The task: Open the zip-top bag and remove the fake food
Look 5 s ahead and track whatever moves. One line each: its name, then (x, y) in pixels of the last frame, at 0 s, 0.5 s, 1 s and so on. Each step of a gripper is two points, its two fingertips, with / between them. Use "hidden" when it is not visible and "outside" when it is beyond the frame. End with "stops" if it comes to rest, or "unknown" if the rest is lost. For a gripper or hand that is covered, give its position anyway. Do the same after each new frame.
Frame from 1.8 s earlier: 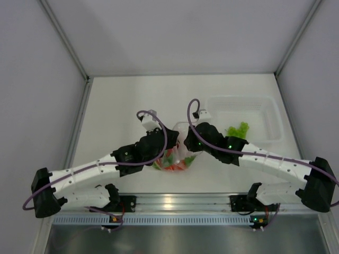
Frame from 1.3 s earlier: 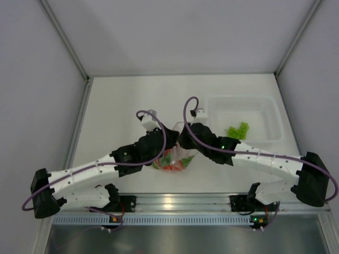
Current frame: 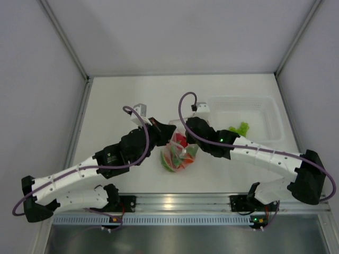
clear zip-top bag of fake food: (180, 148) (182, 147) (184, 150) (185, 152) (185, 153) (184, 150) (183, 146) (182, 144) (182, 145) stops
red fake pepper: (181, 140) (183, 140) (186, 144) (189, 148) (189, 150) (186, 148) (184, 144) (182, 143) stops
robot's left gripper: (174, 126)/(174, 126) (166, 124)/(166, 124) (172, 127)/(172, 127) (182, 134)/(182, 134) (190, 138)/(190, 138) (188, 136)/(188, 136) (183, 134)/(183, 134) (180, 135)/(180, 135) (181, 136)/(181, 136) (182, 135)/(182, 135) (179, 133)/(179, 133)
robot's right gripper: (186, 132)/(188, 132) (182, 138)/(184, 137) (186, 148)/(188, 147) (188, 146)/(190, 145) (186, 143)/(189, 143) (179, 140)/(187, 139) (175, 138)/(187, 136) (173, 135)/(186, 134) (174, 137)/(186, 135) (174, 139)/(187, 138) (173, 141)/(186, 139)

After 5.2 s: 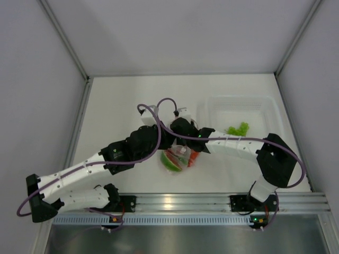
clear zip-top bag of fake food: (180, 148) (176, 147) (170, 146) (171, 146) (175, 146) (175, 145) (177, 146) (182, 151) (183, 153) (183, 152) (179, 149)
red fake pepper: (179, 144) (174, 143) (168, 141) (168, 142) (171, 143) (171, 142) (173, 144) (178, 147) (179, 148) (178, 148) (175, 146)
robot's left gripper: (176, 134)/(176, 134) (171, 134)/(171, 134) (162, 134)/(162, 134) (163, 137)/(163, 137) (165, 139)/(165, 139) (163, 139)/(163, 139) (166, 140)/(166, 140) (170, 139)/(170, 139) (169, 140)/(169, 140) (171, 131)/(171, 131) (176, 128)/(176, 128)
robot's right gripper: (170, 141)/(184, 138) (167, 142)/(180, 138) (158, 141)/(174, 137) (163, 141)/(178, 137) (166, 141)/(183, 138) (166, 140)/(182, 137) (168, 140)/(184, 137) (174, 148)/(189, 143) (175, 148)/(190, 144) (178, 138)/(191, 135) (176, 141)/(189, 137)

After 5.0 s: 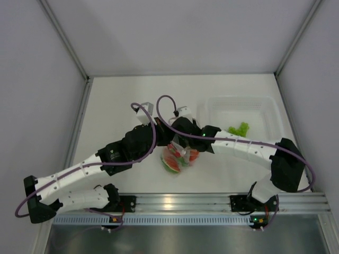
clear zip-top bag of fake food: (179, 149) (176, 151) (175, 152) (173, 151) (172, 151) (171, 150) (169, 151) (174, 152) (181, 153) (186, 152) (188, 149)
red fake pepper: (174, 146) (171, 149) (169, 150) (168, 149) (167, 148) (166, 146) (165, 145) (170, 148) (178, 152) (182, 150) (184, 144)
robot's left gripper: (176, 128)/(176, 128) (176, 129)/(176, 129) (172, 130)/(172, 130) (168, 131)/(168, 131) (163, 131)/(163, 131) (162, 133)/(162, 133) (159, 138)/(159, 138) (165, 141)/(165, 141) (169, 131)/(169, 131) (169, 134)/(169, 134) (172, 137)/(172, 137)
robot's right gripper: (176, 141)/(188, 137) (168, 148)/(178, 144) (164, 145)/(175, 141) (165, 148)/(177, 142) (160, 149)/(174, 141) (160, 150)/(176, 142) (159, 150)/(174, 143) (168, 152)/(184, 144) (172, 153)/(188, 144) (178, 144)/(195, 137) (178, 142)/(195, 135)

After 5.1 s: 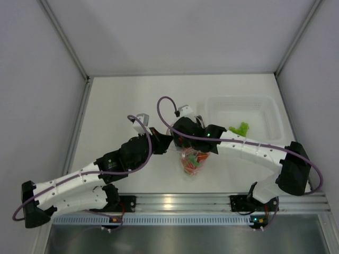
clear zip-top bag of fake food: (189, 148) (189, 150) (185, 143) (183, 138) (187, 135) (186, 136) (183, 137) (180, 134) (179, 136) (179, 141) (181, 143)
red fake pepper: (184, 142) (185, 143) (180, 139) (178, 136) (181, 132) (180, 133) (177, 133) (175, 132) (173, 133) (175, 135) (179, 138)
robot's left gripper: (171, 136)/(171, 136) (163, 133)/(163, 133) (167, 133)/(167, 133) (163, 132)/(163, 132) (171, 130)/(171, 130) (165, 135)/(165, 135) (171, 130)/(171, 130) (163, 129)/(163, 129) (162, 134)/(162, 134) stops
robot's right gripper: (178, 142)/(195, 134) (180, 143)/(197, 135) (173, 135)/(191, 128) (171, 128)/(189, 122) (176, 120)/(196, 117) (174, 127)/(192, 125) (169, 121)/(188, 120) (169, 126)/(187, 124) (167, 123)/(185, 122) (168, 130)/(185, 126) (168, 140)/(183, 130)

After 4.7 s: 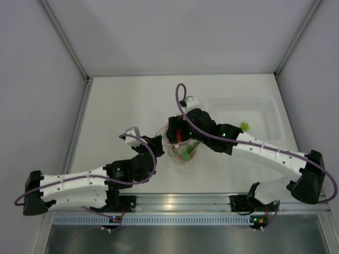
clear zip-top bag of fake food: (180, 143) (182, 143) (185, 140) (183, 139) (182, 141) (183, 142) (183, 141) (182, 136) (185, 134) (184, 135) (182, 136)
red fake pepper: (178, 137) (181, 140) (182, 138) (181, 139) hidden (179, 134) (179, 131) (176, 126) hidden hidden hidden
robot's left gripper: (159, 135)/(159, 135) (162, 134)/(162, 134) (163, 134)/(163, 134) (163, 132)/(163, 132) (156, 124)/(156, 124) (162, 125)/(162, 125) (163, 125)/(163, 125) (162, 130)/(162, 130) (171, 137)/(171, 137) (172, 140)/(172, 140) (172, 141)/(172, 141)
robot's right gripper: (167, 133)/(184, 128) (168, 140)/(182, 129) (174, 130)/(193, 124) (174, 130)/(192, 124) (172, 135)/(190, 128) (171, 137)/(188, 127) (172, 137)/(189, 126) (170, 128)/(189, 120) (176, 121)/(196, 117) (173, 122)/(192, 120) (172, 123)/(191, 124)

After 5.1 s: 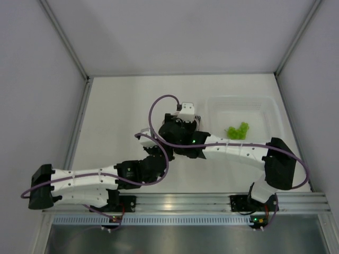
clear zip-top bag of fake food: (181, 136) (182, 135) (184, 134) (184, 134) (180, 132) (175, 134) (176, 141) (179, 142) (177, 141) (180, 139) (181, 140)
red fake pepper: hidden hidden hidden (182, 138) (179, 137) (175, 139) (174, 139) (177, 138) (172, 138) (175, 135) (177, 135)
robot's left gripper: (172, 141)/(172, 141) (175, 142)/(175, 142) (174, 141)/(174, 141) (172, 141)/(172, 141) (167, 136)/(167, 136) (161, 138)/(161, 138) (157, 134)/(157, 134) (161, 134)/(161, 134) (154, 131)/(154, 131) (162, 131)/(162, 131) (163, 131)/(163, 131)
robot's right gripper: (171, 122)/(190, 123) (172, 121)/(191, 124) (176, 120)/(195, 123) (174, 126)/(193, 126) (170, 130)/(187, 124) (164, 132)/(180, 124) (167, 144)/(181, 133) (172, 143)/(185, 131) (166, 143)/(179, 130) (172, 144)/(183, 129) (173, 143)/(185, 130)

